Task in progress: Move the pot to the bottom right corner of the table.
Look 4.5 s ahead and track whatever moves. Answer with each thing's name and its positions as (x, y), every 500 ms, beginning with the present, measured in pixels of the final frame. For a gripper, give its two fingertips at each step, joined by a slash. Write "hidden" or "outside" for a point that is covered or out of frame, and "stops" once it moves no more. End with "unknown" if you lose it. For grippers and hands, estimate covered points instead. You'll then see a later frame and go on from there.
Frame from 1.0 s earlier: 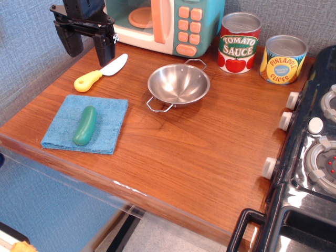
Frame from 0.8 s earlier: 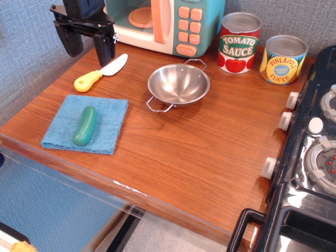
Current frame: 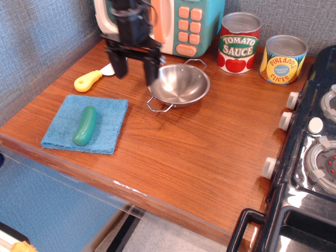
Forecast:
silver two-handled pot: (178, 86) (179, 85) (181, 84) (189, 78) (196, 88) (188, 131) (187, 149) (188, 152) stops
black robot gripper: (121, 76)/(151, 83) (142, 81)/(165, 87) (150, 86)/(163, 89) (156, 73)/(165, 78) (160, 79)/(170, 85) (156, 118)/(165, 124) (156, 132)/(166, 139) (148, 118)/(172, 131) (120, 67)/(152, 84) (114, 61)/(146, 74)

